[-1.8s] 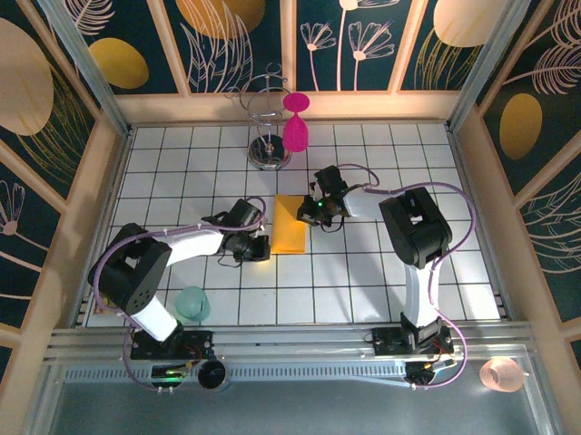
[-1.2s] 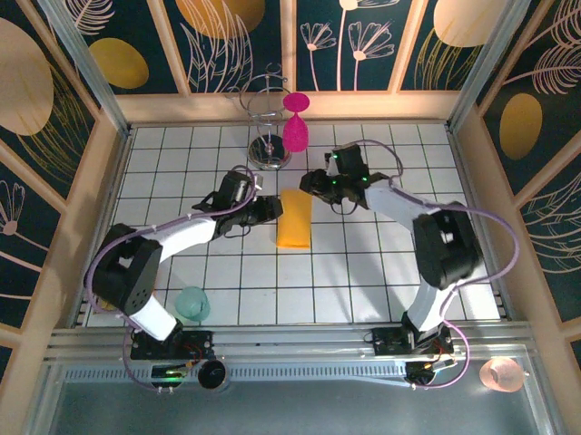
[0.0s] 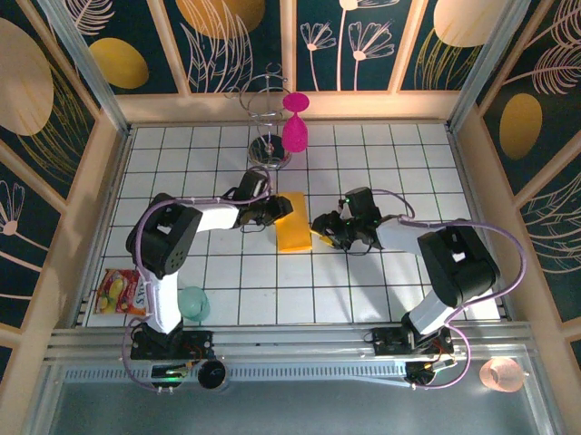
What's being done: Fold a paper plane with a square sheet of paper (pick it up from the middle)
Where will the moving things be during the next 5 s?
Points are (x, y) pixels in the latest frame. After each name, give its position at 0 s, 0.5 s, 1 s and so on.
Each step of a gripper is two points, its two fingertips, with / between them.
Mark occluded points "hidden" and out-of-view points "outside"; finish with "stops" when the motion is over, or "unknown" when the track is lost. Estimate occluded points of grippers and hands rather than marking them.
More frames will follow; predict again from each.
robot's left gripper: (282, 216)/(290, 211) (282, 216)/(289, 211) (282, 216)/(289, 211) (280, 217)/(288, 213) (279, 216)/(287, 211) (278, 215)/(283, 212) (277, 217)/(281, 215) stops
robot's right gripper: (311, 230)/(319, 237) (307, 239)/(314, 245) (306, 239)/(310, 243) (304, 238)/(307, 240) (306, 241)/(306, 241) (306, 243)/(306, 243) (299, 235)/(299, 235) (287, 230)/(287, 230) stops

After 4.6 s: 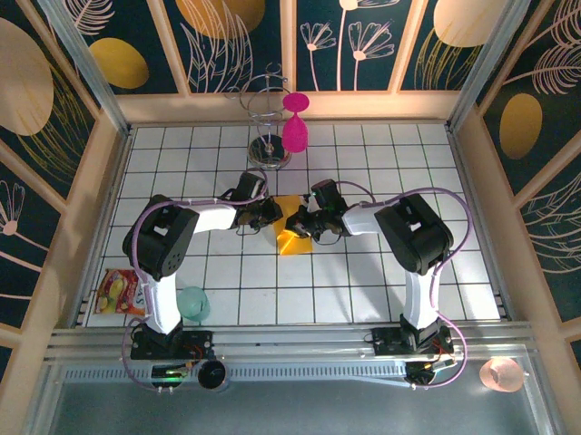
robot's left gripper: (277, 217)/(279, 216) (277, 217)/(279, 216) (277, 217)/(280, 216) (275, 217)/(278, 215) (260, 213)/(265, 210) (254, 217)/(261, 213) (271, 220)/(272, 219) (278, 226)/(278, 226) stops

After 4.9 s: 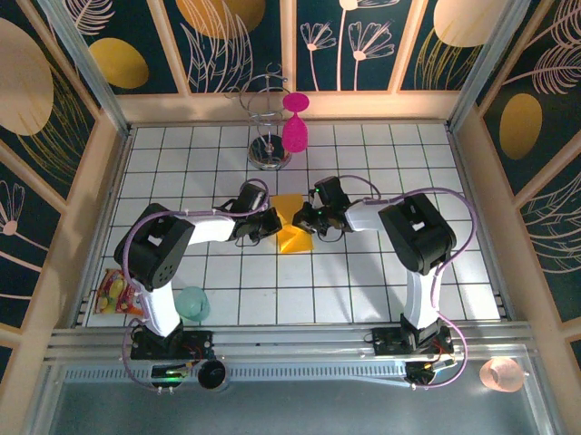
robot's left gripper: (278, 227)/(278, 227) (278, 227)/(278, 227) (278, 226)/(278, 226) (279, 223)/(279, 223) (286, 231)/(287, 231) (292, 240)/(292, 240) (288, 243)/(288, 243) (286, 242)/(286, 242) (283, 245)/(283, 245) (274, 251)/(274, 251) (281, 244)/(281, 244)
robot's right gripper: (293, 224)/(293, 224) (316, 215)/(317, 215) (293, 221)/(293, 222) (294, 227)/(294, 227) stops

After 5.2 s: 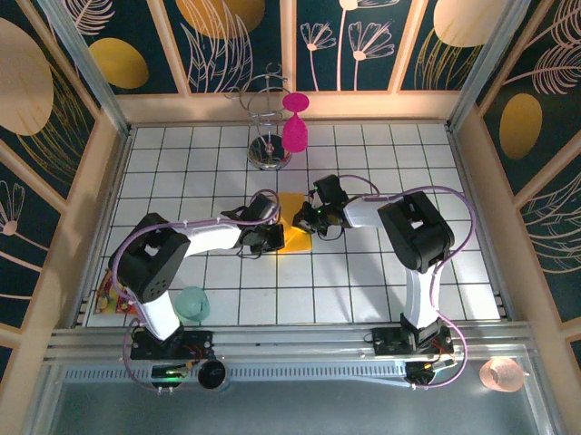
robot's left gripper: (280, 245)/(280, 245) (280, 245)/(280, 245) (280, 245)/(280, 245) (282, 241)/(282, 241) (280, 247)/(280, 247) (280, 247)/(280, 247) (281, 243)/(281, 243) (291, 221)/(294, 220) (285, 224)/(289, 223) stops
robot's right gripper: (294, 227)/(294, 227) (290, 222)/(290, 222) (286, 234)/(286, 234) (286, 236)/(286, 236) (285, 236)/(285, 236) (291, 232)/(291, 232) (317, 213)/(317, 213) (311, 213)/(317, 218) (305, 216)/(311, 223) (303, 221)/(308, 228) (299, 220)/(302, 224)

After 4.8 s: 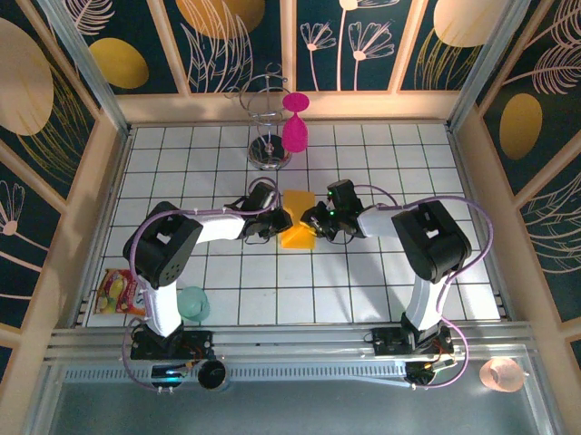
orange folded paper: (298, 219) (298, 219) (295, 219) (292, 200) (291, 189) (292, 192) (284, 188) (259, 183) (259, 194) (271, 215) (275, 216)
robot's left gripper: (285, 226)/(289, 224) (284, 226)/(289, 223) (275, 224)/(283, 220) (266, 212)/(279, 200) (278, 205)/(286, 194) (281, 202)/(285, 198) (284, 200)/(284, 199) (255, 192)/(255, 192) (255, 203)/(255, 203) (278, 223)/(289, 223) (254, 212)/(271, 206)
robot's right gripper: (301, 222)/(305, 226) (298, 223)/(301, 226) (296, 225)/(297, 225) (300, 198)/(300, 198) (294, 194)/(294, 194) (294, 195)/(295, 196) (302, 198)/(306, 203) (335, 186)/(343, 192) (348, 187)/(356, 193) (351, 193)/(358, 199) (303, 209)/(309, 211)

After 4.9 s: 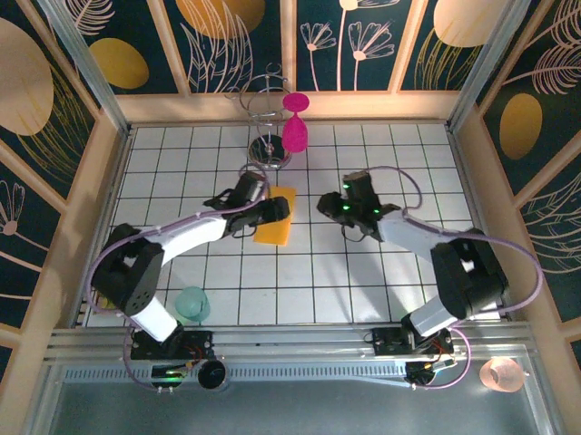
robot's left gripper: (266, 212)/(284, 209) (235, 226)/(255, 214) (239, 223)/(261, 211) (248, 227)/(266, 216) (260, 235)/(272, 228) (262, 239)/(271, 235) (270, 236)/(278, 231) (269, 233)/(274, 229) (270, 226)/(271, 225) (270, 220)/(270, 220) (271, 217)/(271, 217)
robot's right gripper: (320, 204)/(327, 208) (273, 223)/(276, 224) (279, 232)/(282, 232) (283, 217)/(290, 218) (288, 227)/(294, 229) (289, 227)/(294, 229) (289, 227)/(294, 229) (290, 227)/(294, 229) (289, 227)/(294, 229) (289, 207)/(298, 207) (284, 218)/(298, 209)

